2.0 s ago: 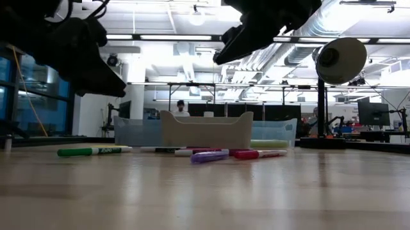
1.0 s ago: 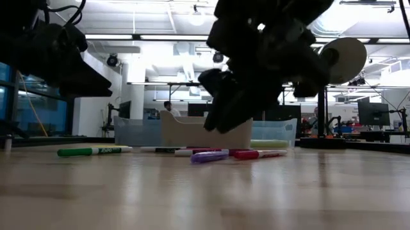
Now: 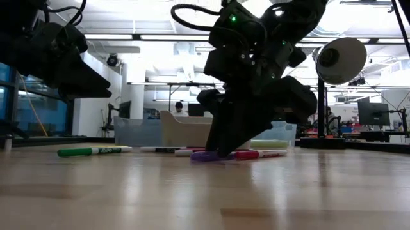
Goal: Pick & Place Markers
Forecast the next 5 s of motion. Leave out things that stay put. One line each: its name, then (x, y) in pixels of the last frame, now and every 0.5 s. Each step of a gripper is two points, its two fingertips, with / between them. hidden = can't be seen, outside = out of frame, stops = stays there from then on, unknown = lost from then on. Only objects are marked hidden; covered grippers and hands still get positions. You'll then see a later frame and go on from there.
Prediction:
purple highlighter: (212, 156) (212, 156) (213, 156) (212, 156) (231, 142) (245, 132) (229, 123) (212, 113) (201, 108) (204, 111) (211, 117)
thin red marker: (261, 154) (261, 154) (263, 154) (261, 154) (272, 155) (286, 157) (287, 157) (289, 157) (280, 156) (283, 156) (287, 156)
robot's right gripper: (219, 154)/(209, 151) (225, 176)/(215, 172) (224, 176)/(219, 175) (224, 175)/(220, 174) (230, 144)/(226, 144) (247, 135)/(243, 135) (246, 134)/(242, 135) (212, 114)/(210, 114) (196, 107)/(195, 107) (202, 113)/(203, 112) (209, 118)/(209, 118)

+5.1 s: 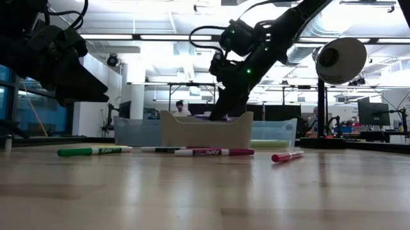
thin red marker: (288, 157) (279, 155) (283, 156) stops
robot's right gripper: (210, 119)/(211, 119) (209, 119)/(210, 119) (216, 98)/(216, 101) (252, 72)/(248, 76) (283, 86)/(274, 87) (286, 86)/(275, 87) (301, 117)/(280, 116) (297, 138)/(277, 134) (293, 132)/(274, 127) (305, 163)/(282, 158) (303, 161)/(286, 159)

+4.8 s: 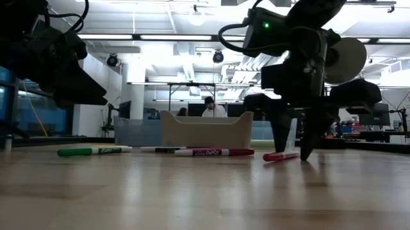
thin red marker: (281, 156) (285, 157) (273, 152) (256, 143) (206, 97) (174, 38) (168, 22) stops
robot's left gripper: (107, 100)/(106, 92) (107, 100)/(106, 92) (107, 100)/(106, 91) (107, 100)/(106, 91) (109, 96)/(108, 87) (122, 80)/(120, 70) (143, 63)/(141, 54) (173, 34)/(174, 24) (175, 30)/(176, 19) stops
robot's right gripper: (302, 161)/(281, 158) (301, 161)/(290, 159) (295, 160)/(292, 159) (263, 147)/(260, 147) (211, 106)/(209, 107) (166, 29)/(166, 31) (164, 13)/(165, 16) (165, 17)/(165, 19) (165, 15)/(165, 18) (165, 11)/(165, 14) (165, 10)/(165, 13)

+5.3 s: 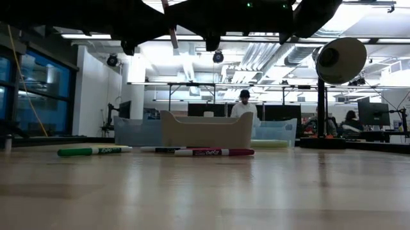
thin red marker: (169, 20) (169, 21) (170, 21) (170, 21) (171, 25) (170, 53) (165, 81) (159, 99) (155, 115) (152, 128) (152, 141)
robot's left gripper: (176, 26)/(177, 22) (176, 25)/(176, 23) (176, 26)/(176, 24) (176, 29)/(176, 27) (176, 33)/(176, 32) (178, 69)/(179, 68) (162, 83)/(163, 82) (150, 103)/(150, 103) (141, 120)/(140, 120) (151, 124)/(150, 125) (150, 124)/(148, 125)
robot's right gripper: (165, 10)/(165, 12) (165, 11)/(165, 13) outside/(168, 6) outside (259, 9)/(255, 16) (270, 53)/(263, 58) (278, 79)/(272, 81) (312, 112)/(303, 113) (312, 105)/(302, 107) (308, 98)/(298, 101) (307, 97)/(298, 100)

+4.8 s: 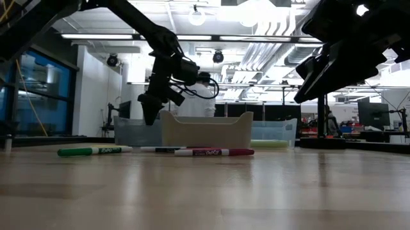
robot's left gripper: (151, 124)/(149, 125) (153, 114)/(152, 114) (185, 72)/(184, 71) (183, 79)/(182, 75) (180, 39)/(180, 36) (156, 33)/(156, 29) (154, 28)/(154, 24) (154, 29)/(154, 25) (154, 29)/(154, 25) (154, 30)/(153, 26) (152, 35)/(152, 31)
robot's right gripper: (307, 98)/(298, 101) (307, 97)/(297, 100) (287, 72)/(282, 74) (283, 56)/(280, 59) (245, 52)/(238, 56) (248, 131)/(238, 130) (247, 134)/(239, 134) (244, 142)/(238, 141) (244, 140)/(237, 138) (248, 140)/(241, 136) (250, 159)/(243, 153)

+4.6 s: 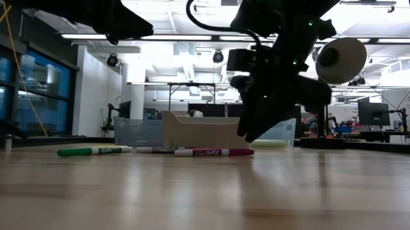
magenta Expo marker: (214, 153) (214, 152) (215, 151) (216, 147) (217, 144) (207, 119) (194, 88) (183, 62) (181, 55) (179, 48) (179, 48)
robot's left gripper: (154, 31)/(153, 27) (152, 35)/(152, 31) (152, 36)/(151, 32) (152, 36)/(151, 32) (152, 37)/(151, 33) (152, 37)/(151, 33) (152, 40)/(151, 36) (157, 40)/(156, 35) (157, 39)/(155, 33) (161, 57)/(160, 52) (163, 52)/(163, 48)
robot's right gripper: (247, 141)/(240, 136) (249, 161)/(243, 156) (254, 163)/(248, 158) (256, 161)/(253, 160) (262, 155)/(260, 154) (241, 112)/(239, 111) (233, 95)/(231, 95) (214, 65)/(213, 65) (208, 58)/(207, 57) (204, 55)/(203, 54) (204, 55)/(203, 54)

